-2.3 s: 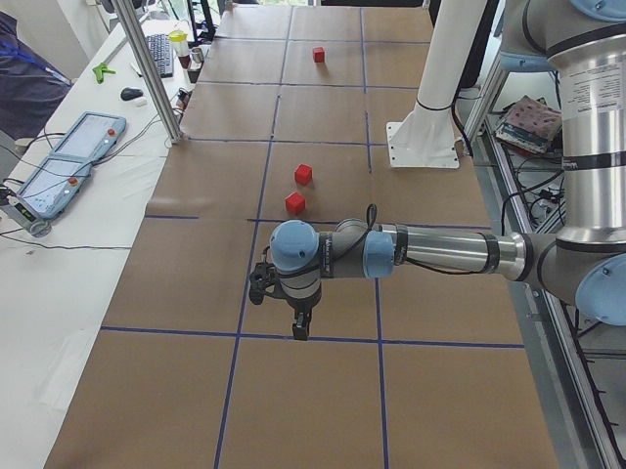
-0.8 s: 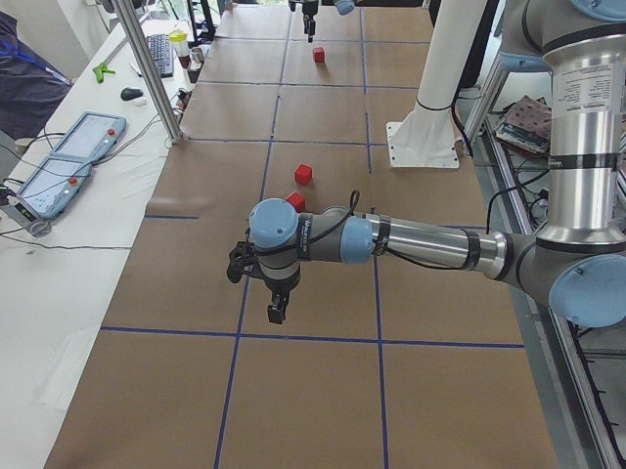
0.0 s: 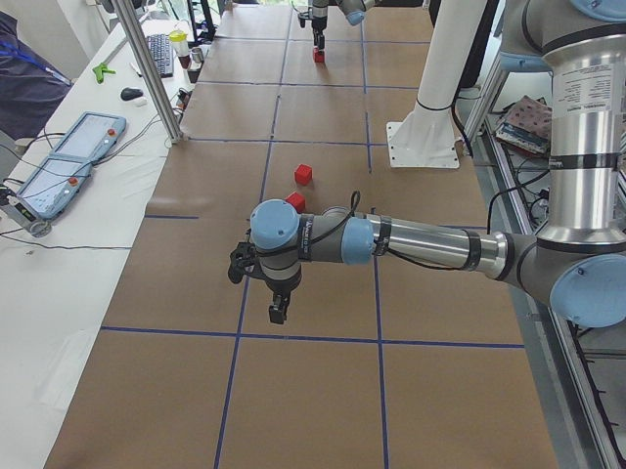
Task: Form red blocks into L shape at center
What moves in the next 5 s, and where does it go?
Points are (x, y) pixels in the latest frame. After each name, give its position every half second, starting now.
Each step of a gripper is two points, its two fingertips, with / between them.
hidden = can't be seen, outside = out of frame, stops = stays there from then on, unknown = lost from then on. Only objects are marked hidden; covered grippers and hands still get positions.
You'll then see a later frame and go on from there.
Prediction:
red cube: (319, 55) (318, 55) (316, 61) (311, 82) (306, 102) (311, 118) (315, 133) (317, 139) stops
robot's left gripper: (282, 317)/(291, 283) (283, 317)/(292, 284) (283, 317)/(292, 283) (283, 317)/(292, 283) (283, 316)/(292, 283) (283, 316)/(292, 283) (283, 317)/(292, 283) (283, 317)/(292, 283) (281, 314)/(290, 281) (264, 300)/(279, 268) (253, 261)/(273, 235)
robot's right gripper: (321, 53)/(317, 44) (323, 57)/(320, 48) (319, 57)/(316, 52) (308, 71)/(307, 65) (309, 107)/(309, 100) (314, 137)/(315, 129) (318, 143)/(319, 135) (319, 144)/(320, 135) (315, 142)/(317, 129) (292, 121)/(295, 109) (272, 82)/(272, 70)

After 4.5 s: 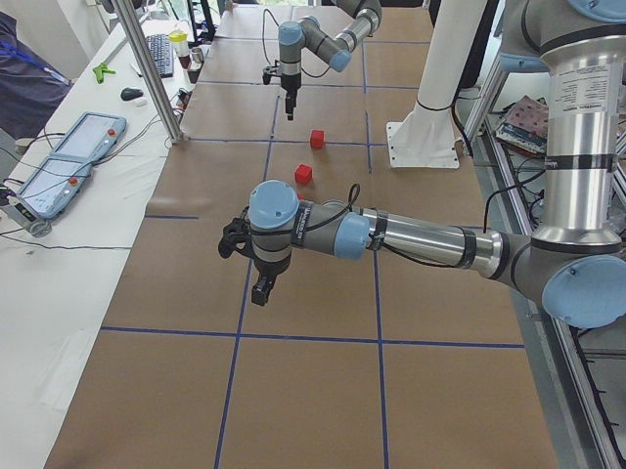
red cube: (303, 174) (303, 174) (303, 174) (303, 174) (303, 174) (303, 174) (303, 174) (304, 173) (304, 171) (297, 152) (293, 138)
robot's left gripper: (264, 300)/(279, 268) (253, 261)/(273, 235) (263, 217)/(280, 194) (275, 190)/(288, 169) (291, 171)/(302, 154) (297, 174)/(307, 158) (299, 177)/(309, 162) (300, 181)/(310, 167) (301, 177)/(307, 168) (298, 162)/(301, 153) (291, 144)/(293, 135)
robot's right gripper: (292, 121)/(295, 109) (272, 82)/(272, 70) (272, 39)/(268, 28) (299, 6)/outside outside stops

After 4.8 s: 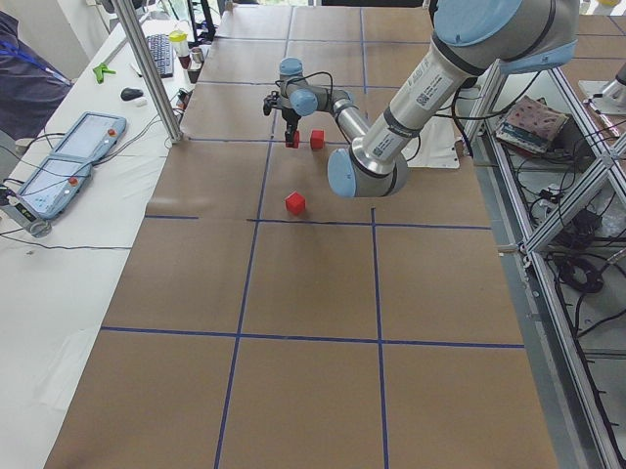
red cube: (292, 139) (295, 137) (298, 135) (299, 135) (300, 136) (301, 135) (303, 136) (304, 136) stops
robot's left gripper: (292, 148)/(294, 139) (293, 142)/(295, 133) (296, 143)/(299, 135) (297, 144)/(300, 136) (298, 143)/(300, 135) (300, 143)/(302, 135) (301, 143)/(303, 135) (302, 143)/(304, 135) (303, 145)/(305, 136) stops

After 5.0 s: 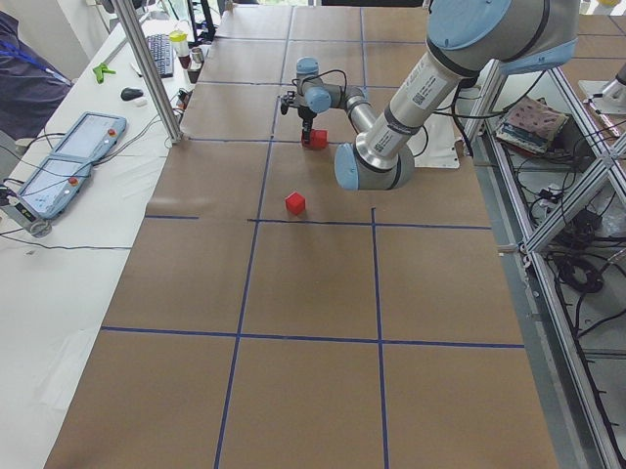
red cube: (295, 203) (295, 203) (295, 203) (295, 203) (295, 203) (295, 203) (295, 203) (295, 203) (295, 203) (297, 195) (298, 184)
robot's left gripper: (307, 144)/(309, 136) (307, 145)/(309, 136) (306, 141)/(309, 127) (294, 145)/(300, 130) (279, 169)/(293, 155) (277, 188)/(295, 175) (279, 196)/(296, 182) (281, 200)/(297, 186) (286, 204)/(302, 190) (289, 207)/(302, 196) (291, 199)/(300, 191)

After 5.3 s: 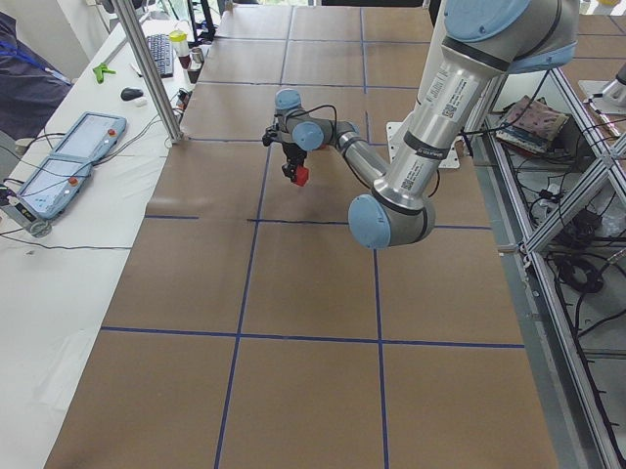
red cube: (299, 176) (306, 154) (307, 146) stops
robot's left gripper: (294, 181)/(301, 172) (306, 158)/(308, 148) (301, 151)/(303, 141) (302, 147)/(300, 138) (307, 151)/(297, 144) (316, 150)/(305, 145) (312, 148)/(300, 144) stops

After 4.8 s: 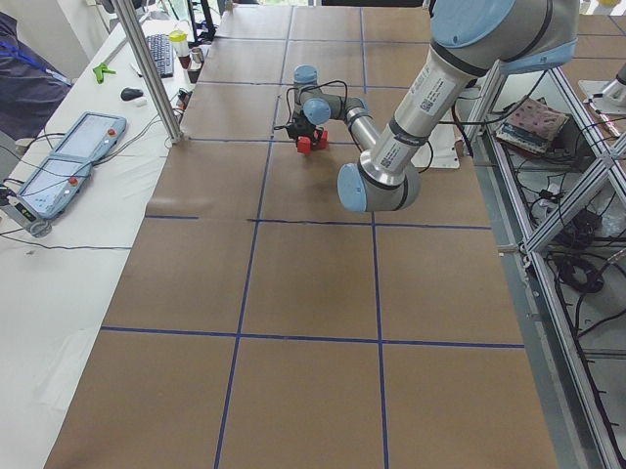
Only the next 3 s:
robot's left gripper: (311, 149)/(298, 147) (315, 148)/(296, 144) (313, 142)/(292, 137) (312, 141)/(293, 133) (315, 151)/(299, 138) (310, 172)/(302, 154) (286, 224)/(291, 203)

